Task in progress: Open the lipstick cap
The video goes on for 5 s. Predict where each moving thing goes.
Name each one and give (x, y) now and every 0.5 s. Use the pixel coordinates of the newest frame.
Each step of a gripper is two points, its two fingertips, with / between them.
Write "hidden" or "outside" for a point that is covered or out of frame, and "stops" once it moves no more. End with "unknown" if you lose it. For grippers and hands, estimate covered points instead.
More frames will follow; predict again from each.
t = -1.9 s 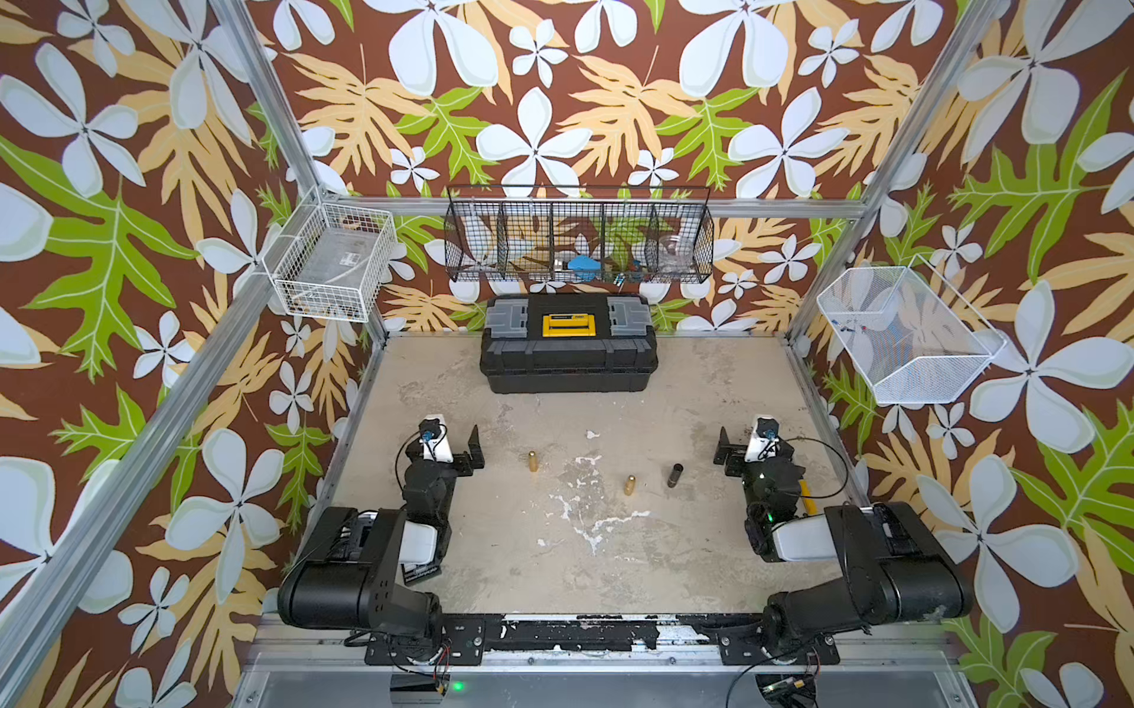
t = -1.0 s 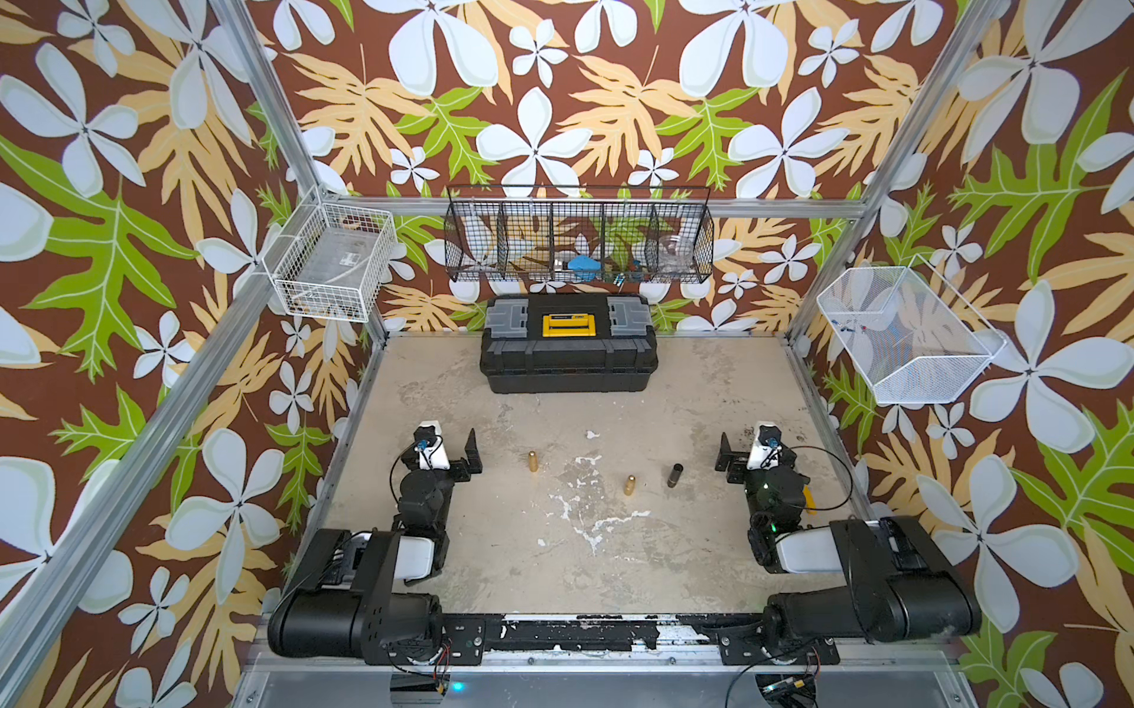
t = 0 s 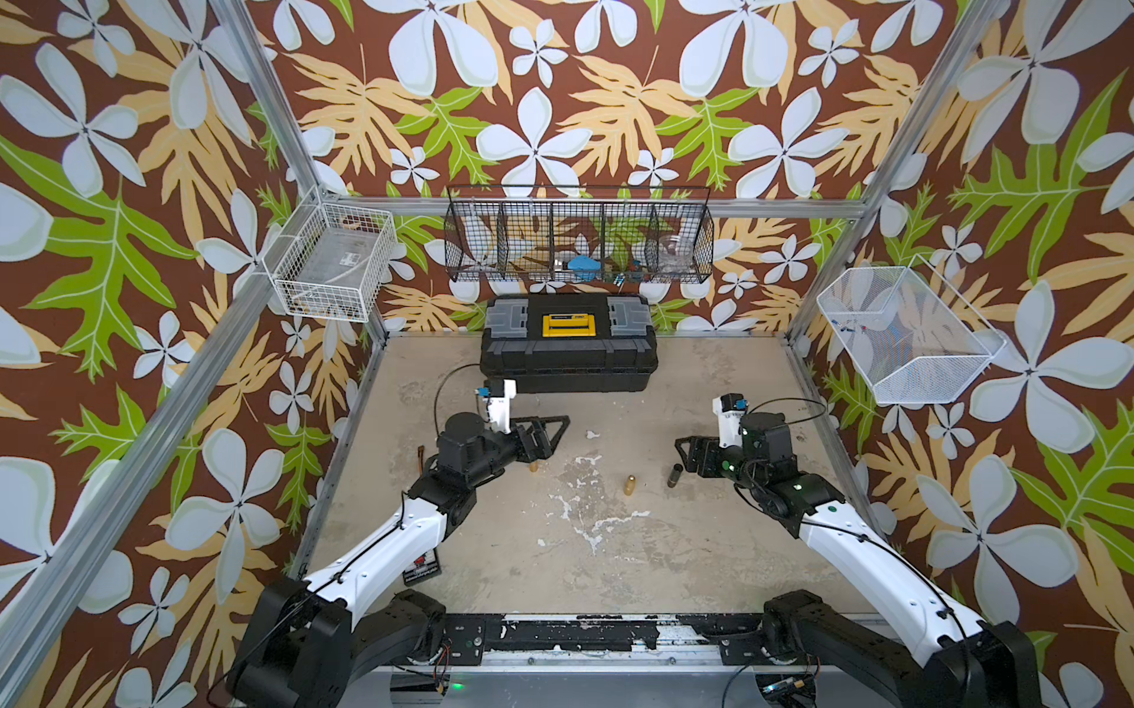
black lipstick body: (673, 478) (673, 478) hidden hidden hidden hidden hidden (670, 449) (661, 429) (650, 435) (647, 435)
black lipstick cap: (677, 471) (677, 471) hidden hidden hidden hidden hidden (673, 421) (667, 424) (657, 430) (656, 428)
robot's left gripper: (538, 419)/(567, 419) (596, 450)/(628, 463) (594, 449)/(626, 463) (592, 447)/(624, 461) (592, 445)/(624, 459) (593, 444)/(625, 457) (593, 444)/(625, 457) (600, 423)/(633, 444) (620, 411)/(640, 448) (641, 418)/(652, 448) (647, 425)/(655, 444)
robot's right gripper: (677, 442)/(707, 443) (670, 460)/(696, 459) (667, 471)/(688, 469) (665, 474)/(685, 472) (668, 475)/(685, 473) (668, 476)/(684, 474) (670, 472)/(680, 471) (671, 434)/(681, 433) (663, 414)/(672, 412) (656, 422)/(663, 419) (652, 423)/(659, 420)

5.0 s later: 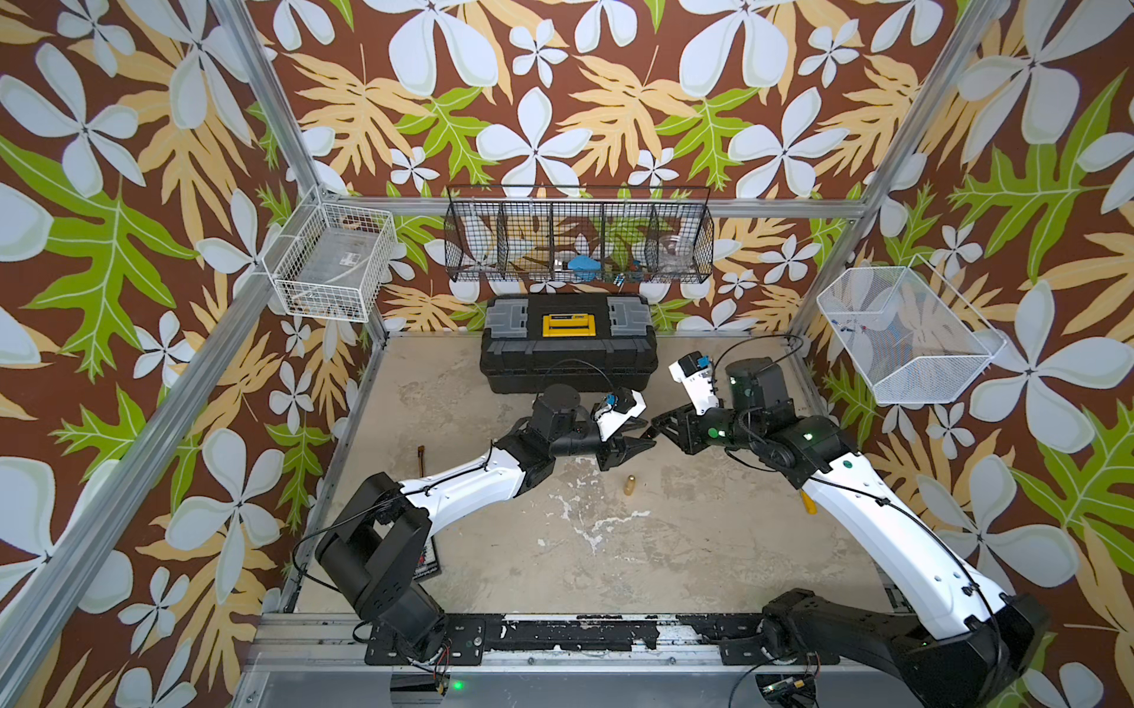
black lipstick cap: (656, 428) (656, 428) (656, 428) (656, 428) (660, 423) (671, 415) (691, 411) hidden hidden hidden hidden
robot's right gripper: (652, 423)/(659, 420) (651, 423)/(658, 420) (652, 424)/(658, 421) (652, 422)/(659, 419) (657, 417)/(664, 415) (671, 400)/(679, 398) (688, 415)/(697, 414) (672, 444)/(679, 444) (672, 440)/(680, 440) (671, 447)/(679, 446) (670, 449)/(687, 448)

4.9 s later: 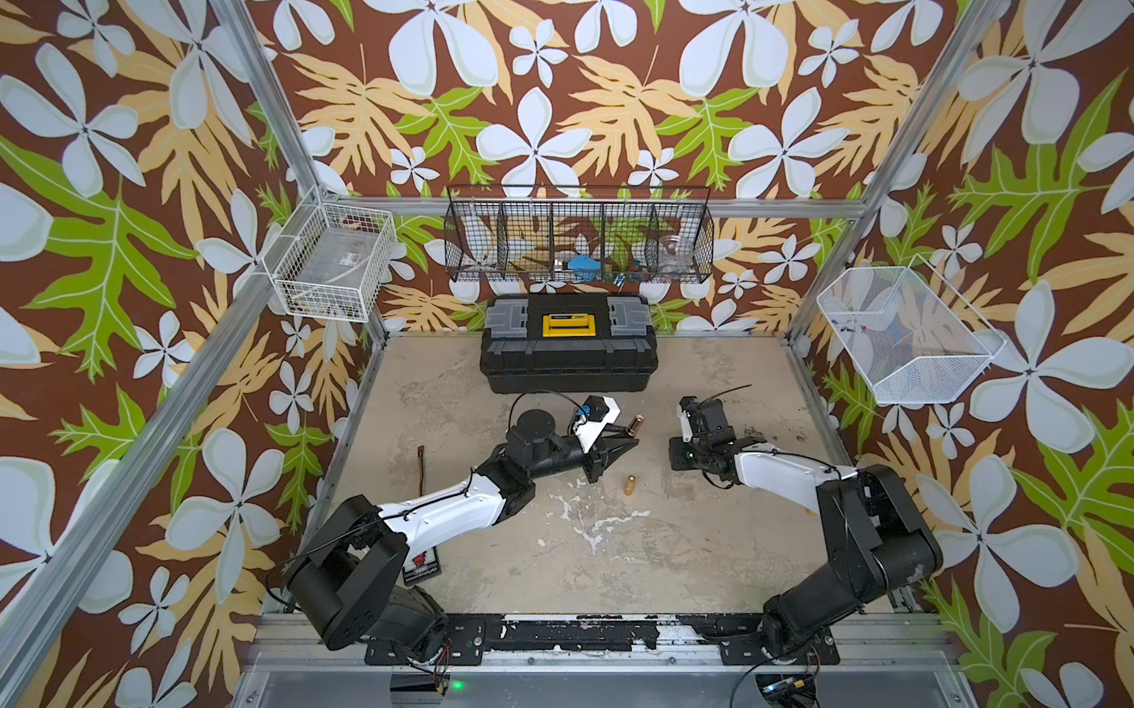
black lipstick body: (633, 427) (634, 428) (635, 432) (634, 437) (633, 439) (633, 439) (634, 440) (642, 442) (667, 457) (675, 471) hidden
robot's left gripper: (632, 432)/(637, 441) (633, 433)/(638, 442) (634, 436)/(639, 445) (634, 439)/(638, 450) (633, 440)/(637, 450) (633, 440)/(637, 450) (633, 441)/(637, 451) (629, 435)/(639, 459) (620, 427)/(633, 451) (605, 416)/(623, 438) (601, 415)/(620, 437)
robot's right gripper: (671, 451)/(684, 450) (681, 420)/(703, 420) (665, 400)/(681, 390) (644, 423)/(657, 407) (632, 435)/(642, 421) (630, 437)/(635, 429) (632, 437)/(636, 431) (637, 435)/(642, 430) (669, 448)/(675, 446) (676, 461)/(684, 460) (675, 458)/(682, 457)

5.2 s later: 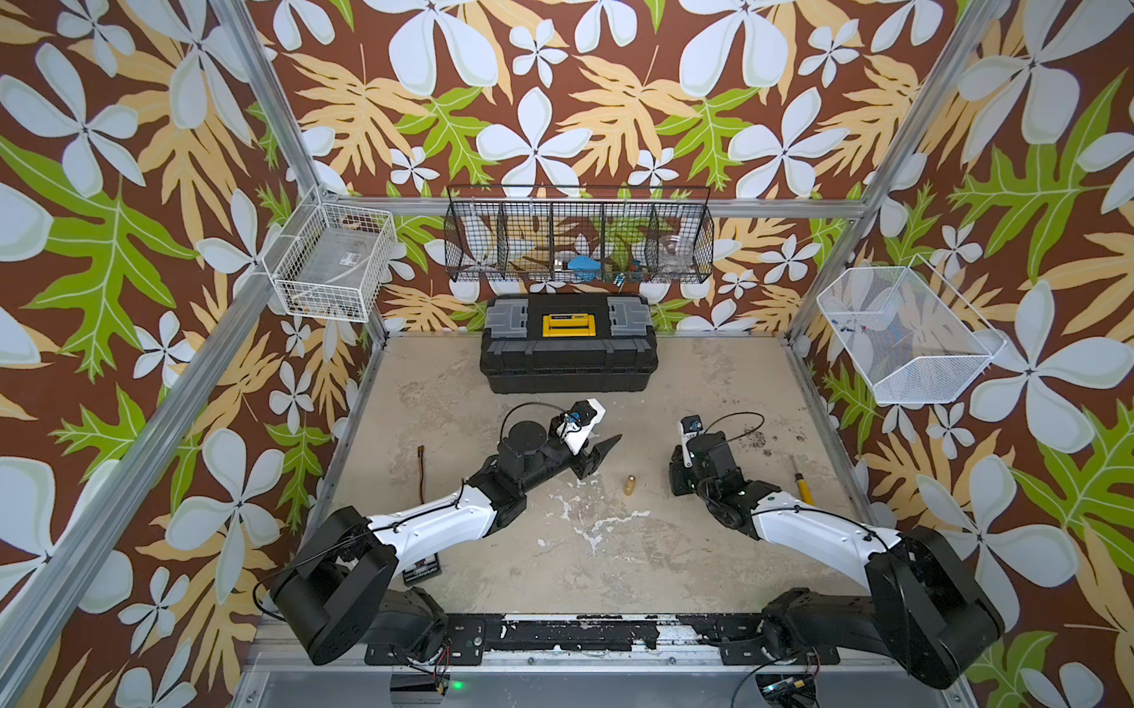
robot's left gripper: (601, 415)/(620, 437) (601, 415)/(620, 438) (601, 415)/(620, 438) (606, 420)/(624, 444) (596, 421)/(616, 443) (577, 417)/(608, 443) (561, 420)/(599, 451) (553, 422)/(592, 452) (552, 418)/(591, 449) (548, 418)/(589, 448) (563, 426)/(599, 461)
robot's right gripper: (675, 461)/(682, 460) (676, 466)/(685, 465) (670, 463)/(688, 461) (670, 453)/(688, 451) (647, 443)/(664, 436) (629, 472)/(645, 461) (626, 479)/(642, 468) (624, 479)/(640, 469) (625, 486)/(638, 477) stops

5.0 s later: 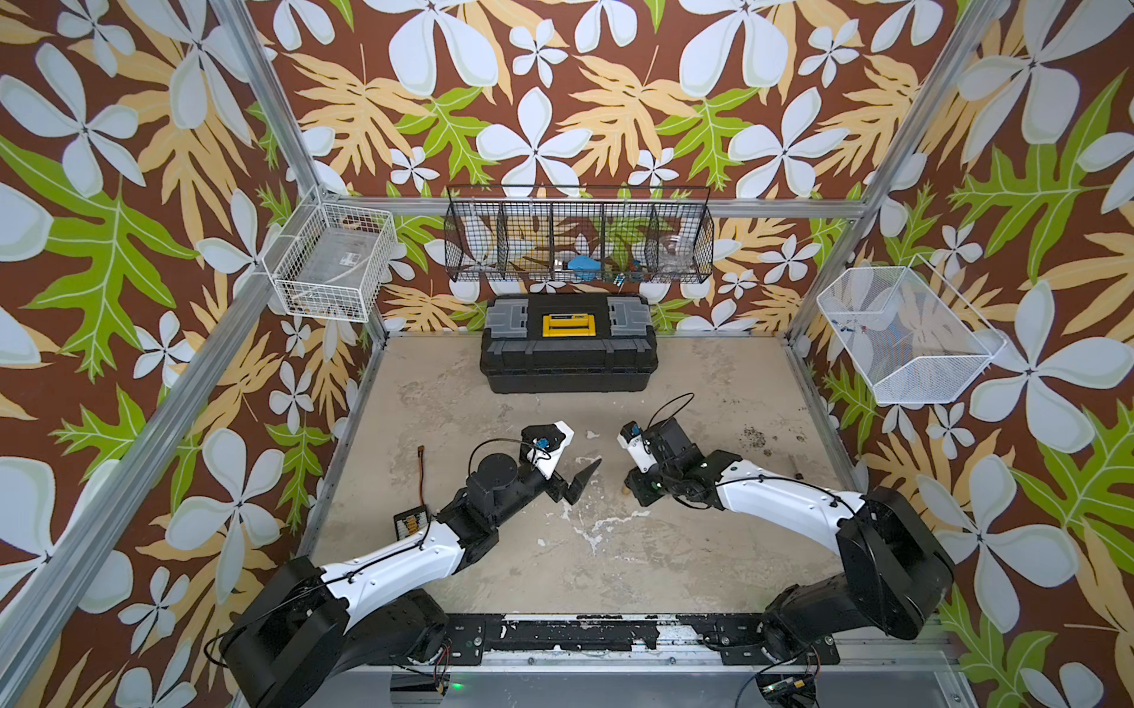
robot's left gripper: (563, 425)/(599, 461) (593, 446)/(614, 482) (597, 454)/(611, 484) (606, 455)/(615, 479) (610, 457)/(617, 474) (611, 458)/(616, 471) (612, 460)/(616, 469) (614, 461)/(617, 471) (615, 460)/(618, 470) (611, 463)/(615, 473) (600, 459)/(604, 469)
robot's right gripper: (627, 484)/(633, 480) (626, 464)/(632, 460) (620, 457)/(625, 452) (616, 461)/(621, 456) (615, 461)/(620, 456) (615, 461)/(620, 456) (616, 462)/(621, 457) (618, 462)/(623, 457) (620, 462)/(625, 457) (620, 453)/(625, 448) (641, 438)/(647, 434)

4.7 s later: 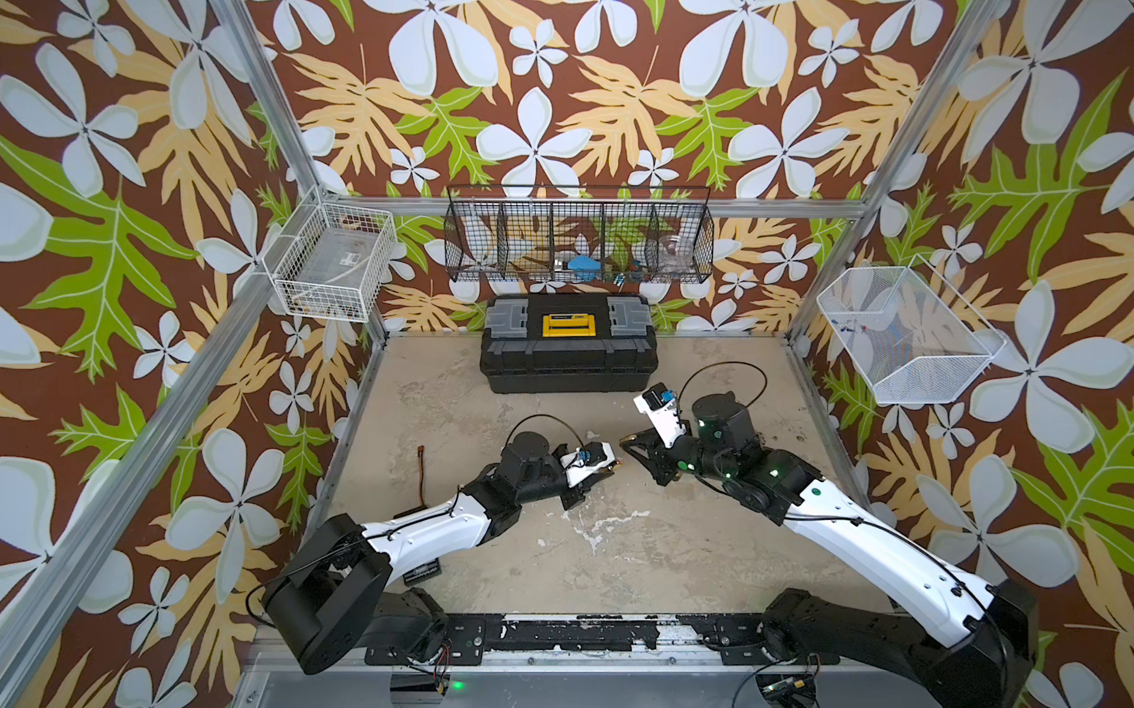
robot's right gripper: (623, 445)/(629, 440) (639, 447)/(646, 444) (634, 461)/(640, 458) (633, 462)/(641, 459) (630, 452)/(645, 445) (630, 436)/(643, 428) (604, 452)/(613, 439) (601, 461)/(608, 450) stops

